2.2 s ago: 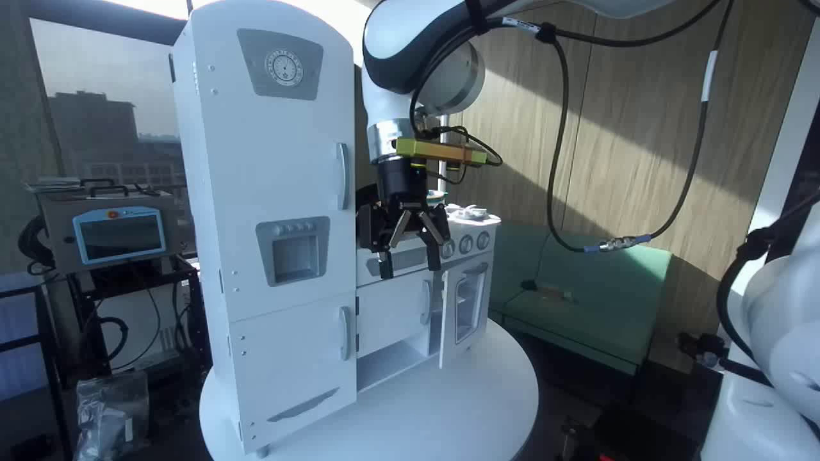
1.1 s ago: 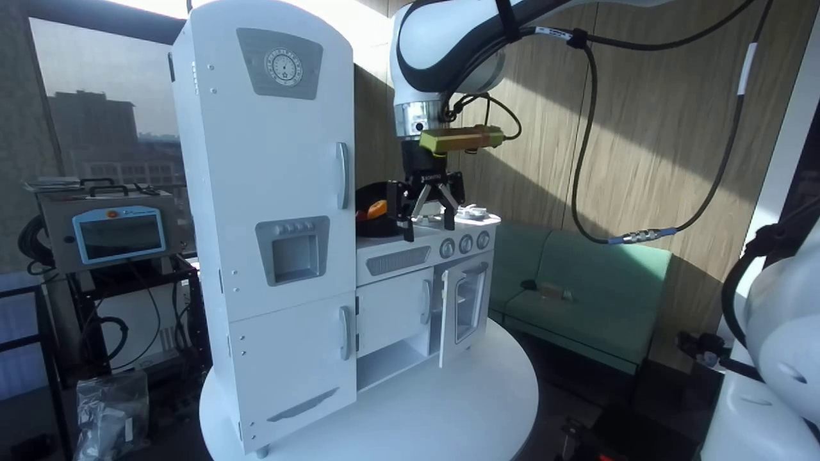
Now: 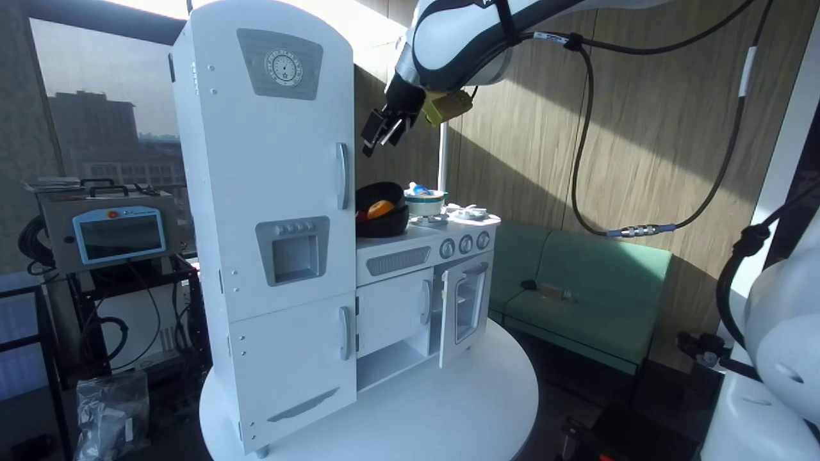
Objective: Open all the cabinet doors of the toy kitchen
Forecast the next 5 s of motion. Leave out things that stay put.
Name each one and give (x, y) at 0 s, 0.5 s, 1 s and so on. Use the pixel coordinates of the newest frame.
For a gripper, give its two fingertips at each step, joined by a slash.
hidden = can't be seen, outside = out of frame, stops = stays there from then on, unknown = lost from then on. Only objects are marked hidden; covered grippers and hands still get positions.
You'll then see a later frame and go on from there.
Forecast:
large white fridge door with clock: (279, 164) (280, 163) (281, 163) (281, 163) (279, 163) (272, 166) (236, 174) (127, 189) (100, 187) (120, 189) (156, 191)
gripper: (391, 142)/(367, 154) (372, 135)/(352, 141) (380, 148)/(362, 155) (382, 153)/(366, 155) (381, 135)/(367, 134) (369, 128)/(355, 120) (338, 146)/(320, 139) (365, 165)/(344, 166) (377, 226)/(353, 234) (372, 248)/(349, 260) (374, 253)/(351, 266)

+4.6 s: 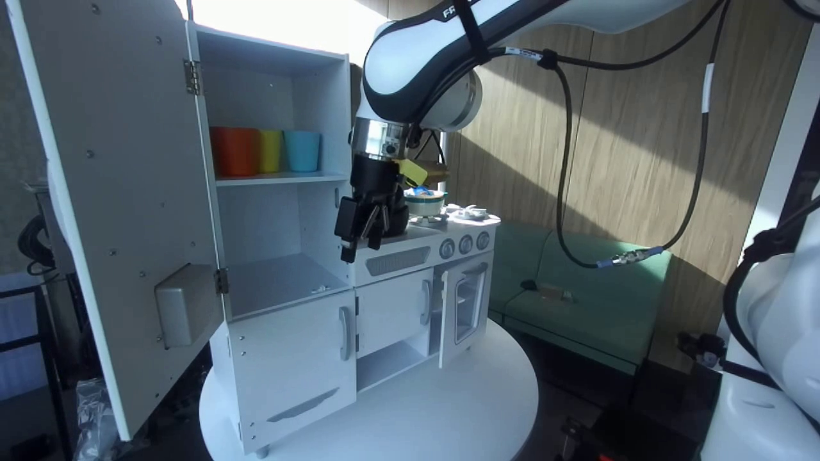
large white fridge door with clock: (128, 190) (162, 191) (192, 192) (180, 192) (165, 192) (142, 191) (125, 190) (115, 191) (108, 191) stops
white freezer door with gray trim: (295, 368) (295, 368) (295, 368) (295, 368) (295, 368) (295, 368) (295, 368) (295, 368) (295, 369) (298, 380) (284, 402)
gripper: (372, 248)/(349, 260) (377, 261)/(354, 275) (392, 307)/(365, 329) (409, 327)/(380, 352) (398, 324)/(370, 344) (379, 333)/(353, 354) (366, 314)/(343, 332) (353, 315)/(330, 331) (346, 317)/(324, 333) (354, 335)/(336, 353) (391, 379)/(379, 404)

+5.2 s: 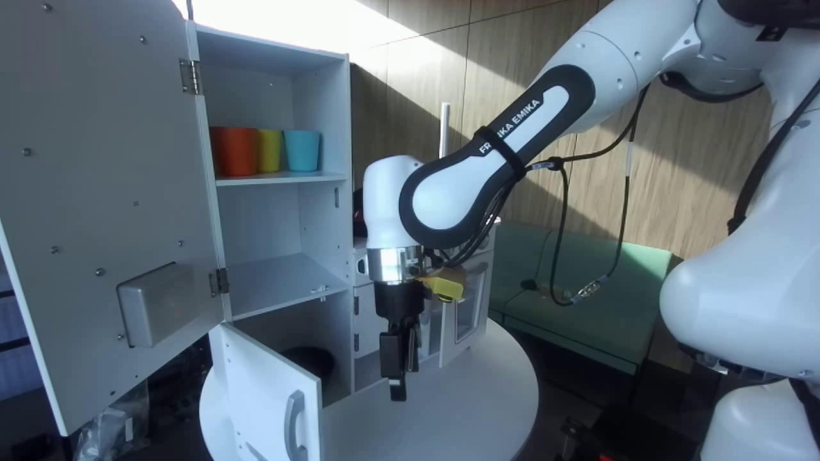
white freezer door with gray trim: (273, 412) (199, 421) (161, 419) stops
gripper: (410, 370)/(398, 397) (443, 334)/(425, 355) (454, 305)/(433, 318) (454, 294)/(432, 304) (451, 298)/(435, 312) (446, 311)/(432, 325) (446, 297)/(430, 308) (437, 293)/(421, 304) (429, 293)/(413, 306) (430, 295)/(416, 306) (445, 308)/(435, 316)

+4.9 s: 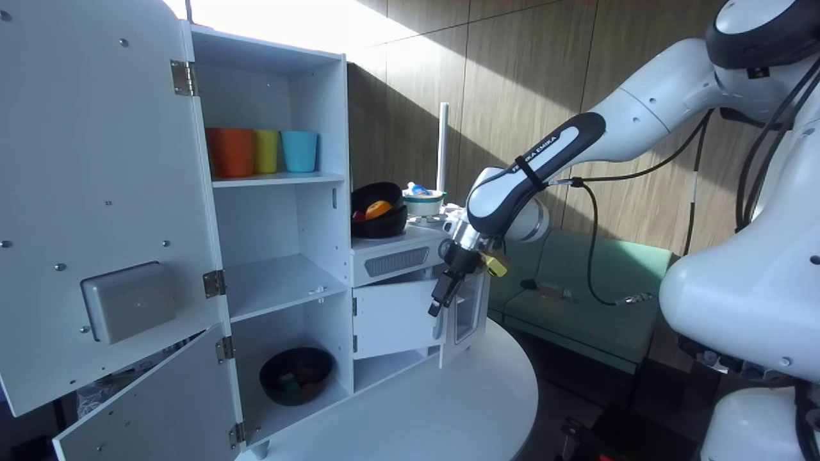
small white cabinet door: (400, 318) (404, 319) (405, 320) (405, 320) (405, 320) (405, 324) (405, 337) (383, 350) (357, 361) (340, 361) (337, 361)
gripper: (443, 306)/(433, 315) (459, 307)/(447, 317) (485, 273)/(472, 289) (481, 256)/(464, 272) (477, 261)/(453, 276) (456, 282)/(429, 295) (433, 289)/(407, 303) (430, 293)/(404, 306) (447, 287)/(427, 301) (437, 292)/(430, 312) (437, 285)/(434, 307)

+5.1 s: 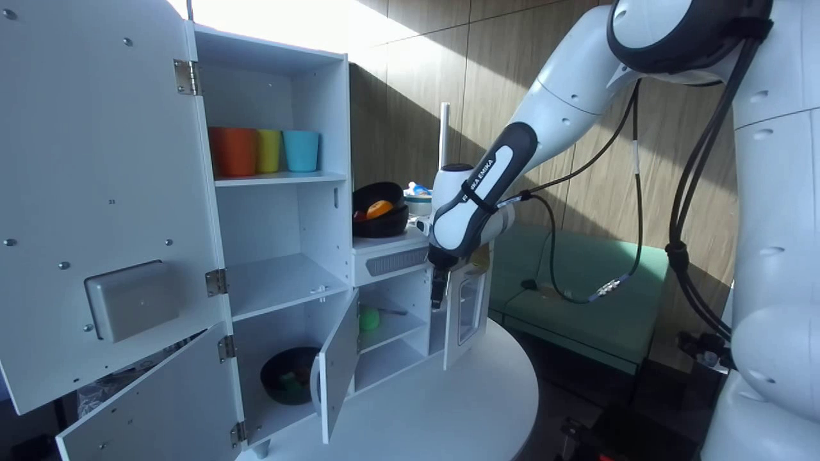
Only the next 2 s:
white oven door with window: (468, 310) (476, 314) (490, 314) (504, 315) (514, 315)
gripper: (438, 285)/(435, 307) (463, 284)/(458, 306) (504, 284)/(495, 306) (512, 277)/(498, 298) (500, 252)/(483, 272)

